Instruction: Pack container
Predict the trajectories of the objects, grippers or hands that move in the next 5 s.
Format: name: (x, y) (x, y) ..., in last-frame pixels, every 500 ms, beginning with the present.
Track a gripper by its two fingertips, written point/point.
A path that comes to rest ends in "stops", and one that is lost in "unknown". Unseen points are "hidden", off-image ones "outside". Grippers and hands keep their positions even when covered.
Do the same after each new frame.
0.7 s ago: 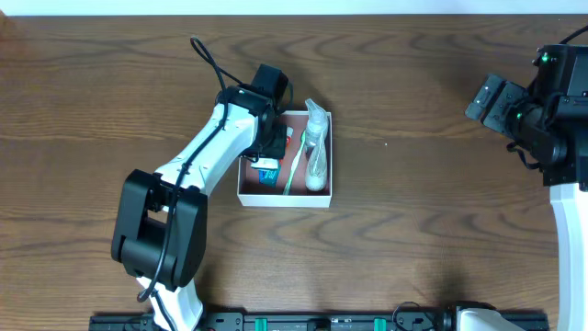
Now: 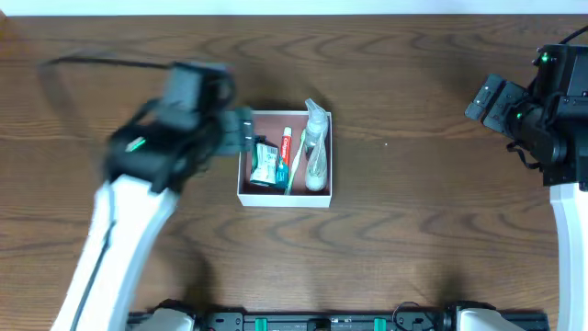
robot's left gripper: (202, 128)/(248, 125) (101, 159)/(161, 137) (99, 160)/(159, 138) (99, 161)/(158, 139) (99, 161)/(158, 139) (99, 161)/(158, 139) (99, 161)/(158, 139) (99, 165)/(159, 144) (111, 180)/(168, 167) (145, 227)/(194, 217) (158, 237)/(203, 229)
robot's right gripper: (480, 94)/(532, 120) (480, 94)/(532, 120) (480, 94)/(532, 120) (483, 107)/(539, 130) (447, 189)/(497, 200) (435, 202)/(482, 211) (431, 216)/(477, 224) stops

